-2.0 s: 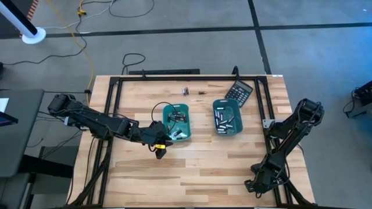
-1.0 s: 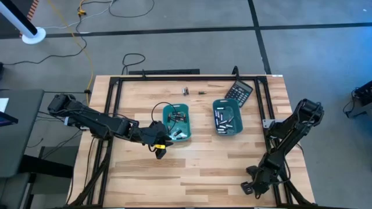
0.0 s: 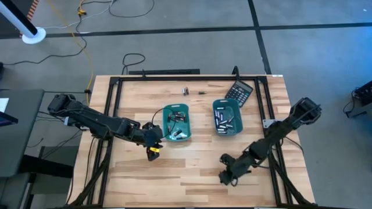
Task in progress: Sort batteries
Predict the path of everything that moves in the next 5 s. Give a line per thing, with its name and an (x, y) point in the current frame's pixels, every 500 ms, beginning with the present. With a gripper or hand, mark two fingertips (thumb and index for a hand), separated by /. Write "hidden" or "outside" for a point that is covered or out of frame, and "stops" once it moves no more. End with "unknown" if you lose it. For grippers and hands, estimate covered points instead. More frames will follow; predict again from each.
robot's left gripper: (162, 142)/(163, 146) (158, 142)/(158, 146) (159, 133)/(161, 137) (159, 128)/(162, 131) (159, 127)/(162, 130) (159, 127)/(162, 129) (160, 126)/(163, 129) (165, 116)/(168, 118) (166, 81)/(169, 85) (179, 68)/(180, 72) (189, 84)/(187, 87)
robot's right gripper: (221, 183)/(222, 183) (205, 155)/(206, 154) (183, 121)/(184, 120) (182, 124)/(182, 123) (182, 126)/(182, 123) (182, 123)/(183, 119) (204, 111)/(205, 107) (230, 117)/(232, 114) (238, 119)/(240, 117) (239, 115)/(241, 113) (240, 115)/(243, 113)

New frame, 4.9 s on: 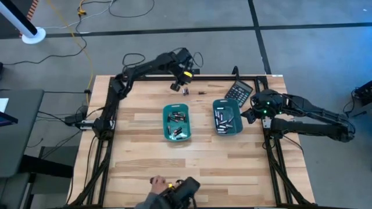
silver battery: (184, 92) hidden hidden hidden hidden (192, 88) (209, 82) hidden hidden hidden (223, 116)
hand on the left: (169, 184)/(159, 176) (170, 185)/(160, 177) (171, 185)/(160, 177) (169, 188)/(158, 181) (167, 190)/(155, 185) (166, 192)/(154, 188) outside outside outside outside outside
robot's left gripper: (189, 80)/(187, 84) (184, 91)/(182, 94) (185, 91)/(183, 93) (182, 93)/(180, 96) (181, 95)/(181, 96) (188, 85)/(187, 86) (210, 73)/(210, 75) (223, 90)/(223, 91) (225, 113)/(225, 114) (222, 114)/(223, 118) (223, 110)/(224, 115)

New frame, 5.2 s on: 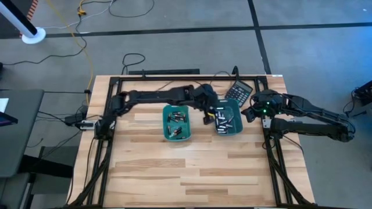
robot's left gripper: (217, 107)/(218, 112) (202, 110)/(203, 116) (173, 113)/(174, 118) (163, 116)/(164, 121) (158, 116)/(160, 120) stops
robot's right gripper: (241, 112)/(243, 111) (225, 103)/(227, 101) (203, 93)/(207, 89) (201, 87)/(206, 81) (200, 95)/(200, 90) (203, 93)/(204, 89) (202, 94)/(203, 90) (201, 92)/(202, 88) (198, 98)/(199, 94) (202, 96)/(203, 92) (204, 99)/(205, 96)

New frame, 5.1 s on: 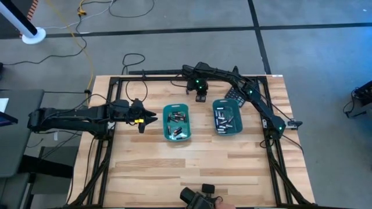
robot's left gripper: (157, 114)/(158, 118) (157, 114)/(158, 118) (157, 114)/(158, 118) (157, 114)/(158, 118) (157, 114)/(158, 118) (157, 114)/(158, 118) (157, 114)/(158, 118) (156, 115)/(157, 119) (155, 108)/(157, 112) (159, 89)/(161, 92) (167, 76)/(171, 77)
robot's right gripper: (204, 98)/(205, 96) (205, 95)/(206, 95) (200, 91)/(200, 90) (178, 110)/(178, 109) (180, 126)/(180, 125) (179, 126)/(179, 125) (177, 126)/(177, 123) (179, 123)/(179, 119) (187, 104)/(188, 101) (207, 105)/(209, 103) (213, 108)/(215, 105)

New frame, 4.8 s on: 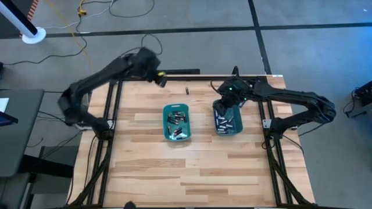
robot's left gripper: (162, 78)/(165, 80) (176, 80)/(180, 81) (185, 85)/(189, 85) (186, 87)/(189, 86) (185, 88)/(189, 87) (187, 89)/(189, 89) (187, 91)/(189, 91) (193, 88)/(193, 88) (202, 99)/(202, 99) (206, 104)/(206, 104) (206, 104)/(206, 104)
robot's right gripper: (213, 107)/(215, 105) (214, 110)/(216, 107) (224, 116)/(225, 113) (230, 115)/(232, 112) (233, 113)/(235, 110) (233, 117)/(235, 113) (233, 116)/(235, 113) stops

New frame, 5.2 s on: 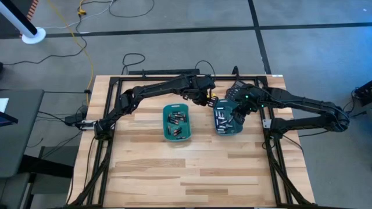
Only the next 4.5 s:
black and copper battery: hidden (189, 96) (189, 96) (189, 96) (189, 96) (189, 96) (189, 96) (189, 96) (179, 97) (166, 99)
robot's left gripper: (206, 103)/(206, 103) (200, 91)/(200, 91) (194, 92)/(194, 92) (196, 96)/(196, 96) (196, 97)/(196, 97) (196, 97)/(196, 97) (195, 96)/(195, 96) (191, 92)/(191, 92) (190, 94)/(190, 94) (198, 100)/(198, 100)

